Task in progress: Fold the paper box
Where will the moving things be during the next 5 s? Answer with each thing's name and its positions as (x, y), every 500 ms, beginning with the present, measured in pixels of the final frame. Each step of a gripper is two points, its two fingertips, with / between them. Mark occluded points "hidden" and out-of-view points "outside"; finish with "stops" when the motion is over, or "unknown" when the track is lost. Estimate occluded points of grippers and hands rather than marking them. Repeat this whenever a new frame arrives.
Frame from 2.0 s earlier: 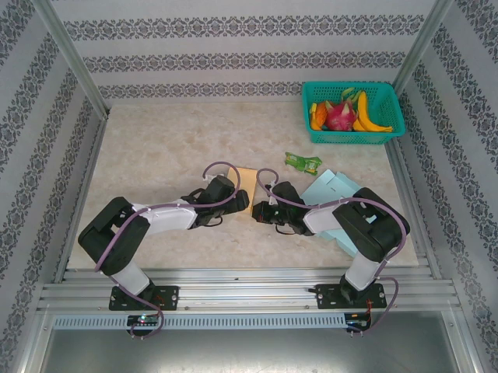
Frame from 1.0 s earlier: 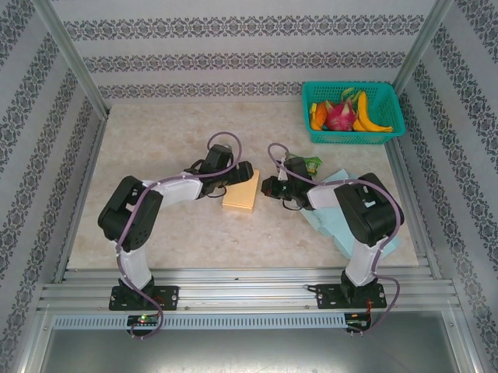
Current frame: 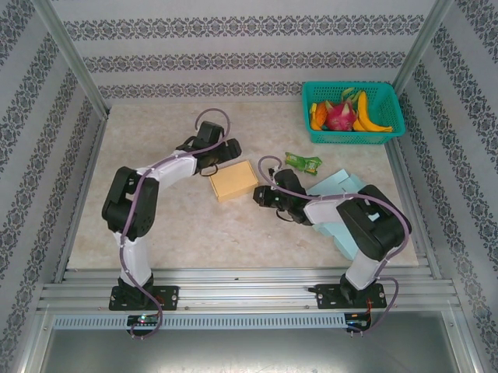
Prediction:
orange cardboard box: (234, 181) (234, 181) (234, 179) (236, 167) (248, 149) (260, 141) (264, 141) stops
light blue paper box: (347, 216) (347, 216) (347, 216) (347, 216) (347, 216) (347, 216) (347, 216) (347, 216) (347, 216) (347, 216) (330, 213)
robot's left gripper: (216, 157)/(236, 150) (201, 186)/(221, 177) (210, 189)/(228, 181) (210, 160)/(225, 154) (224, 146)/(238, 140) (242, 139)/(255, 133) (243, 143)/(260, 138) (235, 139)/(254, 134) (218, 172)/(239, 168) (216, 188)/(237, 185) (210, 185)/(232, 181)
robot's right gripper: (255, 193)/(258, 193) (255, 175)/(264, 175) (250, 175)/(258, 176) (246, 171)/(253, 171) (257, 146)/(264, 148) (275, 141)/(282, 143) (278, 137)/(286, 140) (284, 140)/(293, 143) (294, 184)/(307, 184) (298, 211)/(311, 211) (294, 202)/(294, 202)

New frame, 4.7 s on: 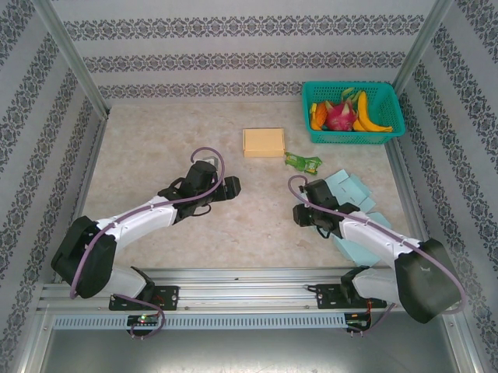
light blue paper box: (347, 216) (319, 210) (290, 205) (273, 201) (273, 201) (270, 204) (261, 200) (257, 188) stops
robot's left gripper: (216, 187)/(236, 184) (204, 182)/(226, 178) (173, 197)/(195, 189) (191, 198)/(213, 192) (224, 188)/(245, 183) (225, 194)/(234, 192) (224, 176)/(225, 176) (219, 168)/(220, 168) stops
robot's right gripper: (297, 213)/(303, 213) (279, 186)/(279, 186) (230, 174)/(237, 173) (254, 170)/(266, 168) (296, 174)/(309, 174) (287, 180)/(301, 179) (273, 166)/(286, 159) (264, 155)/(268, 140) (278, 154)/(279, 142) (282, 157)/(282, 148) (281, 158)/(281, 153)

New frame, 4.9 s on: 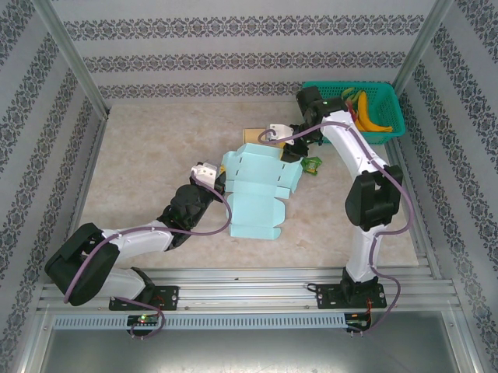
light blue paper box: (259, 189) (256, 184) (254, 180) (251, 182) (249, 184) (247, 185) (246, 188) (246, 191) (247, 189) (250, 189) (253, 191)
robot's left gripper: (222, 166)/(222, 166) (209, 159)/(218, 161) (211, 161)/(223, 158) (228, 159)/(237, 156) (212, 153)/(220, 149) (218, 147)/(226, 144) (231, 153)/(239, 151) (221, 161)/(230, 158) (209, 177)/(217, 173) (227, 181)/(234, 178) (230, 184)/(237, 180)
robot's right gripper: (281, 159)/(281, 152) (279, 155)/(279, 155) (280, 154)/(280, 154) (277, 158)/(277, 158) (274, 161)/(274, 161) (273, 162)/(273, 162) (273, 164)/(273, 164) (270, 165)/(270, 165) (269, 163)/(269, 163) (271, 162)/(271, 162) (273, 162)/(273, 162)

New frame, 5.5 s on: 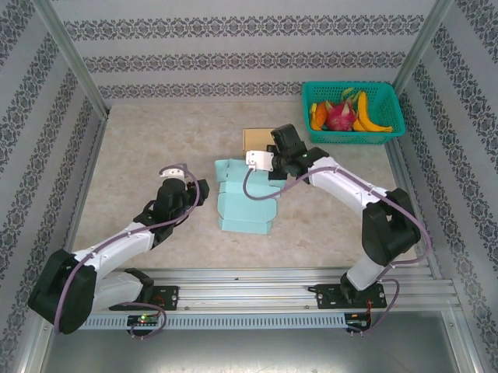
robot's left gripper: (192, 184)/(205, 182) (191, 185)/(204, 185) (200, 186)/(212, 187) (206, 188)/(216, 190) (212, 191)/(219, 193) (203, 191)/(211, 192) (206, 184)/(214, 185) (214, 185)/(221, 187) (221, 187)/(227, 189) (228, 184)/(234, 185) (227, 180)/(234, 181)

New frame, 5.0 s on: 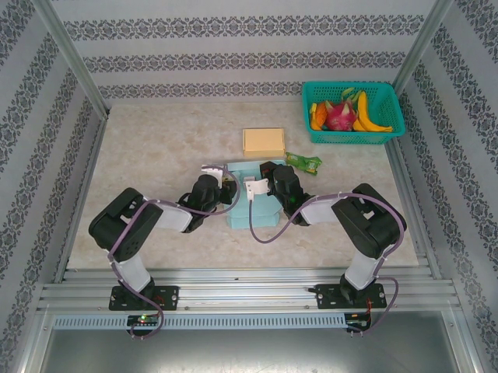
light blue paper box: (254, 194) (253, 194) (250, 192) (247, 190) (247, 190) (247, 190) (244, 189) (239, 190) (239, 194) stops
robot's left gripper: (227, 180)/(234, 182) (226, 176)/(233, 177) (215, 172)/(222, 171) (212, 169)/(219, 168) (209, 174)/(222, 172) (213, 174)/(222, 173) (216, 175)/(218, 175) (209, 176)/(211, 176) (214, 177)/(216, 177) (214, 178)/(215, 178) (212, 181)/(213, 181)
robot's right gripper: (262, 165)/(262, 165) (261, 166)/(261, 166) (258, 165)/(258, 165) (257, 164)/(257, 164) (257, 165)/(257, 165) (257, 165)/(257, 165) (256, 168)/(256, 163) (260, 167)/(267, 153) (265, 153)/(279, 148) (249, 159)/(261, 159) (245, 164)/(257, 164)

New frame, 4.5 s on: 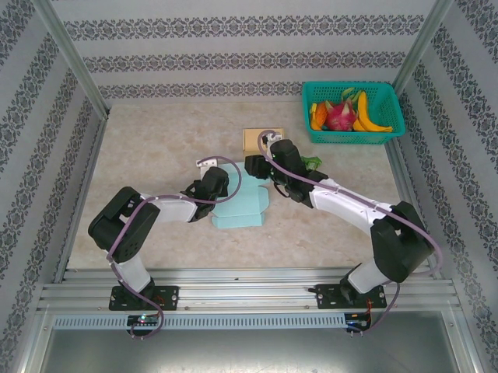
robot's right gripper: (249, 159)/(261, 159) (245, 164)/(257, 164) (239, 170)/(252, 169) (238, 170)/(252, 169) (227, 169)/(239, 169) (244, 177)/(257, 175) (252, 172)/(266, 169) (256, 174)/(270, 171) (244, 178)/(256, 175) (237, 181)/(249, 178) (251, 180)/(264, 174)

